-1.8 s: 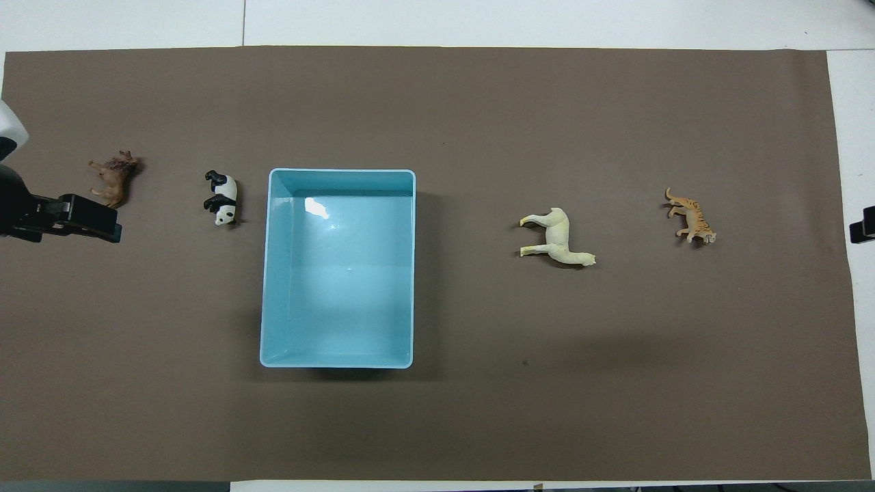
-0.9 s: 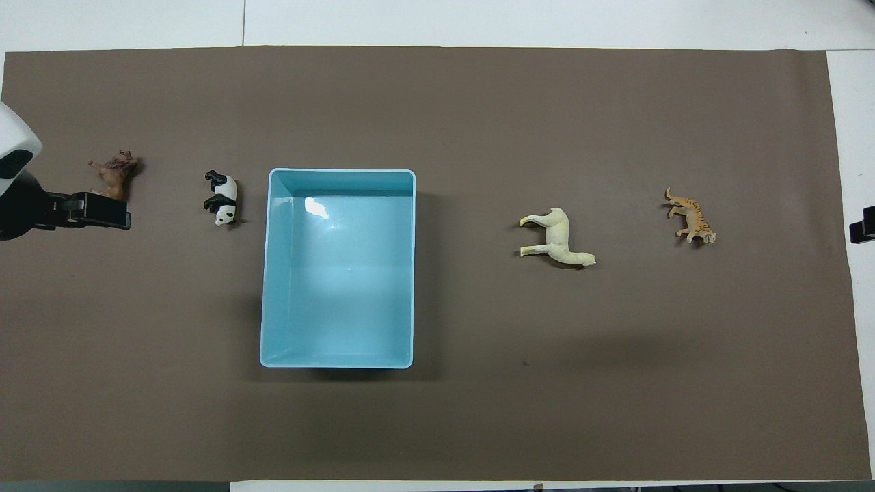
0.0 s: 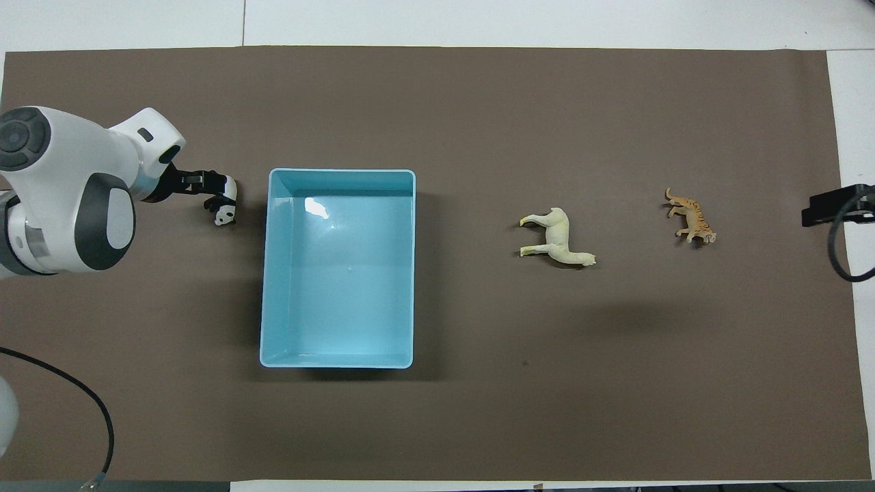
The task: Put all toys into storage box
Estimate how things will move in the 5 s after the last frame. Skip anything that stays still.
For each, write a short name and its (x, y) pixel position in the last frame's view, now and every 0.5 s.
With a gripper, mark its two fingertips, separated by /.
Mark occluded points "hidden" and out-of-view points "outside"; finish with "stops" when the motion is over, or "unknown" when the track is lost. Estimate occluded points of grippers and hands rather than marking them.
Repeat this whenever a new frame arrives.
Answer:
black and white toy panda: (221, 198) (221, 198) (216, 190) (228, 187) (281, 228) (317, 265) (321, 275) stops
brown toy lion: hidden hidden hidden hidden (113, 183) (113, 183) (113, 183) (113, 183) (113, 183) (121, 180) (131, 170)
orange toy tiger: (690, 219) (690, 219) (690, 219) (690, 219) (693, 216) (704, 202) (719, 180) (628, 156) (409, 152) (326, 184) (306, 202)
robot's left gripper: (216, 187)/(166, 187) (232, 199)/(187, 199) (229, 205)/(202, 204) (199, 172)/(166, 174) (311, 249)/(278, 253) (318, 251)/(259, 258) (151, 173)/(93, 170) (108, 146)/(55, 141) (123, 155)/(73, 150) (133, 170)/(85, 165) (127, 169)/(93, 165)
robot's right gripper: outside/(805, 217) (757, 193)/(702, 198) (725, 203)/(677, 214) (716, 210)/(670, 223) (717, 213)/(679, 226) (706, 216)/(688, 222) (717, 200)/(698, 207) (682, 152)/(656, 155) (411, 166)/(386, 157) (320, 184)/(298, 170) (346, 201)/(299, 166)

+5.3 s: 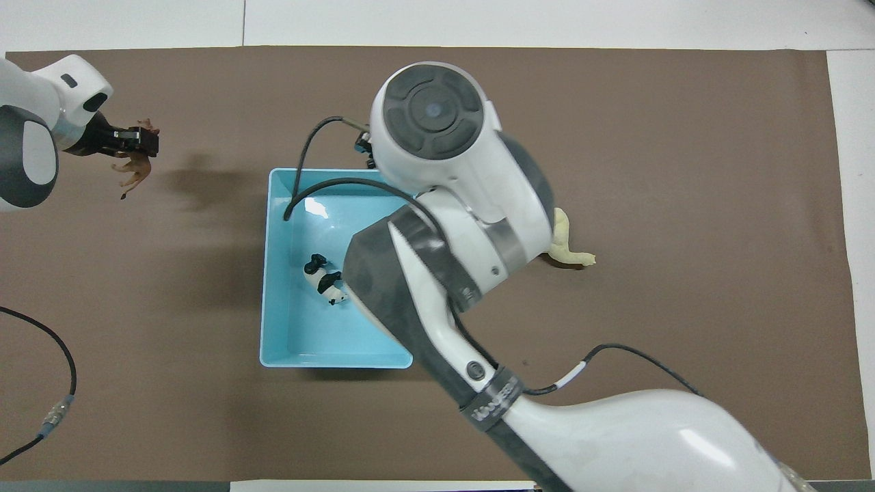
brown toy lion: (138, 156) (262, 203) (319, 236) (314, 237) (314, 238) (314, 238) (314, 238) (315, 239) (318, 247) stops
cream toy llama: (556, 238) (556, 238) (556, 238) (557, 238) (558, 238) (553, 231) (506, 196) (342, 200) (342, 219) stops
robot's left gripper: (145, 149)/(109, 149) (299, 193)/(259, 205) (320, 232)/(274, 248) (288, 211)/(227, 229) (128, 236)/(47, 238) (93, 253)/(8, 255) (112, 253)/(30, 253) stops
robot's right gripper: (431, 191)/(377, 159) (598, 155)/(541, 150) (586, 207)/(536, 213) (578, 221)/(531, 230) (578, 227)/(534, 240) (564, 229)/(544, 235) (515, 193)/(490, 194) (355, 202)/(330, 199) (395, 199)/(336, 175) (659, 111)/(595, 98) (836, 156)/(771, 154)

